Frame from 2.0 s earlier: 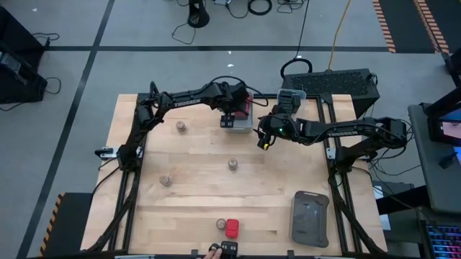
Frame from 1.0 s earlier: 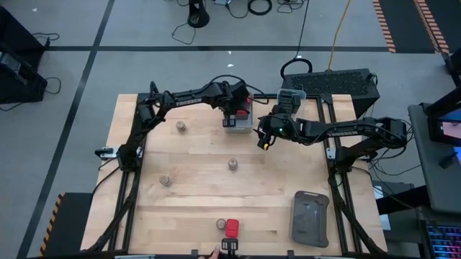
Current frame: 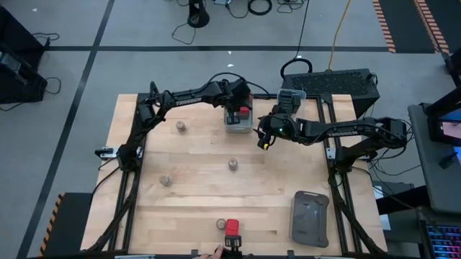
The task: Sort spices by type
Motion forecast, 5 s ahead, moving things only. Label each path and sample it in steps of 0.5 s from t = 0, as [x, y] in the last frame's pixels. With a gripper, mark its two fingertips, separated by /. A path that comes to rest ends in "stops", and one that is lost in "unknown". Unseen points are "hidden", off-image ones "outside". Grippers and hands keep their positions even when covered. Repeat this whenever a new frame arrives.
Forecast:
robot's left gripper: [237, 106]/[237, 106] [233, 110]/[233, 110] [235, 110]/[235, 110] [234, 106]/[234, 106] [230, 108]/[230, 108] [221, 113]/[221, 113] [204, 134]/[204, 134] [198, 149]/[198, 149] [197, 153]/[197, 154] [200, 155]/[200, 155] [205, 157]/[205, 157]
robot's right gripper: [253, 128]/[258, 119] [253, 128]/[258, 119] [253, 128]/[258, 119] [253, 128]/[258, 119] [250, 136]/[253, 126] [244, 147]/[244, 137] [239, 166]/[236, 154] [236, 188]/[231, 175] [229, 216]/[220, 205] [238, 226]/[227, 219] [236, 230]/[225, 223]

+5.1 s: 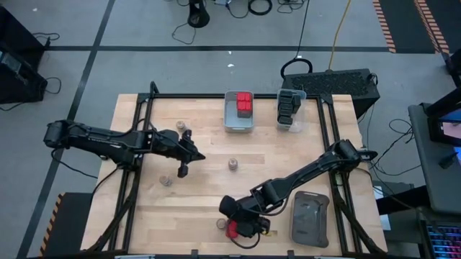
robot's right gripper: [240, 230]/[228, 223] [242, 230]/[229, 226] [240, 230]/[227, 227] [239, 230]/[226, 227] [238, 229]/[225, 226] [238, 229]/[224, 226] [238, 229]/[227, 226] [238, 229]/[227, 226] [239, 222]/[228, 219] [243, 202]/[234, 196] [242, 164]/[235, 155]

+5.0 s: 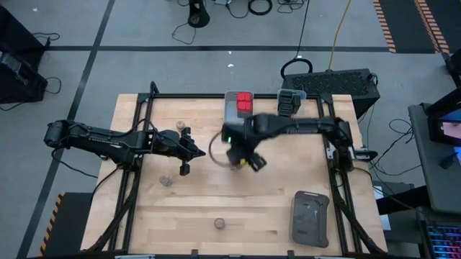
robot's right gripper: [242, 164]/[235, 155] [245, 124]/[242, 114] [243, 114]/[242, 104] [243, 116]/[242, 107] [243, 118]/[244, 110] [245, 119]/[245, 110] [245, 119]/[245, 111] [245, 121]/[246, 110] [245, 121]/[245, 109] [239, 124]/[240, 112] [238, 146]/[236, 133]

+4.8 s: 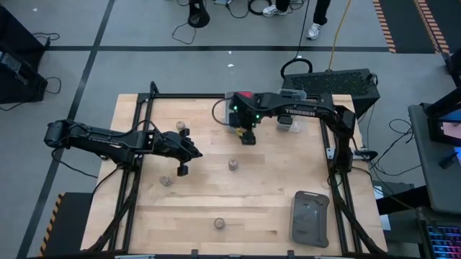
robot's left gripper: [202, 155]/[202, 156] [203, 155]/[203, 155] [203, 155]/[203, 155] [204, 160]/[204, 161] [207, 161]/[207, 161] [207, 160]/[207, 161] [207, 160]/[207, 161] [207, 160]/[207, 161] [207, 164]/[207, 164] [215, 169]/[215, 170] [215, 170]/[215, 170]
robot's right gripper: [239, 136]/[238, 124] [236, 160]/[233, 147] [229, 171]/[224, 158] [232, 173]/[228, 161] [234, 169]/[230, 156] [232, 168]/[229, 156] [233, 167]/[231, 158] [234, 166]/[232, 159] [240, 164]/[239, 157] [248, 170]/[247, 162] [264, 186]/[263, 178]

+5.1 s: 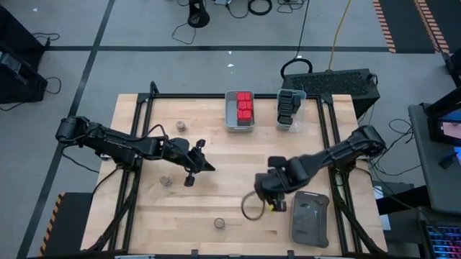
silver-lidded glass shaker: hidden hidden hidden [309, 207] [305, 206] [301, 207] [298, 207] [297, 206] [296, 205] [296, 205] hidden
robot's right gripper: [268, 191]/[268, 183] [290, 201]/[292, 193] [308, 205]/[312, 198] [312, 207]/[317, 200] [307, 207]/[311, 200] [300, 206]/[302, 198] [297, 210]/[297, 202] [297, 207]/[298, 199] stops

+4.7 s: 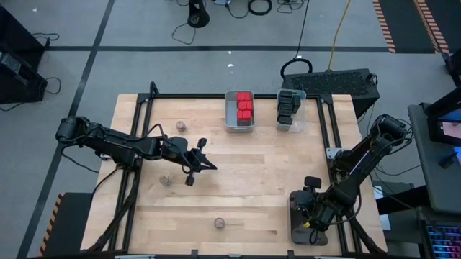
robot's left gripper: [217, 169]/[217, 169] [217, 169]/[217, 169] [216, 164]/[216, 164] [200, 160]/[200, 160] [194, 170]/[194, 170] [191, 186]/[191, 186] [189, 192]/[189, 192] stops
robot's right gripper: [297, 208]/[298, 198] [295, 205]/[296, 195] [269, 202]/[269, 191] [233, 211]/[231, 200] [218, 225]/[213, 215] [219, 228]/[214, 218] stops

